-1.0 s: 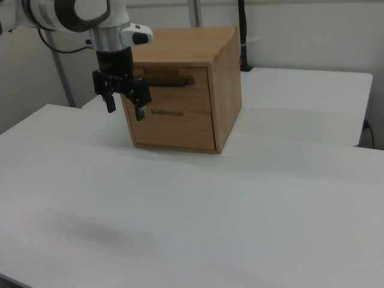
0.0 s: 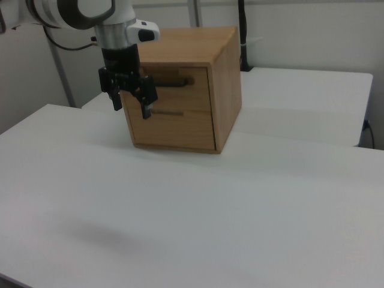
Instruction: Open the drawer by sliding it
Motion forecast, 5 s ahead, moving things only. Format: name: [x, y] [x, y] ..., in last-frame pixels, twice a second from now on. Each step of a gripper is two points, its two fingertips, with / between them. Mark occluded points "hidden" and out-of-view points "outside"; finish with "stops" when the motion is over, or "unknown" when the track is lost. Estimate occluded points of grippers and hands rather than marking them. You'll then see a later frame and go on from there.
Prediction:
wooden drawer with black handle: [163, 89] [163, 89] [163, 89] [163, 90] [163, 90] [163, 90] [159, 97] [153, 108] [147, 116] [143, 120] [142, 122]
gripper: [147, 117]/[121, 110] [148, 119]/[122, 111] [157, 106]/[152, 86] [156, 96]/[161, 75] [159, 97]/[161, 84] [161, 89]/[162, 85] [155, 95]/[156, 91] [144, 110]/[145, 105] [135, 121]/[136, 117] [129, 129]/[130, 123] [118, 134]/[120, 110]

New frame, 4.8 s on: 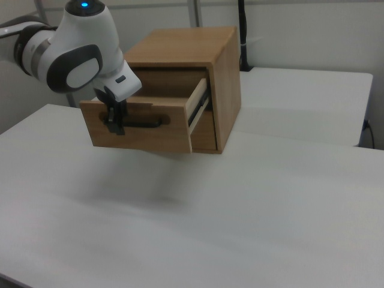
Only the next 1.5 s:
gripper: [123, 133]/[125, 117] [118, 129]/[110, 107] [140, 117]/[114, 115] [144, 118]/[117, 116]

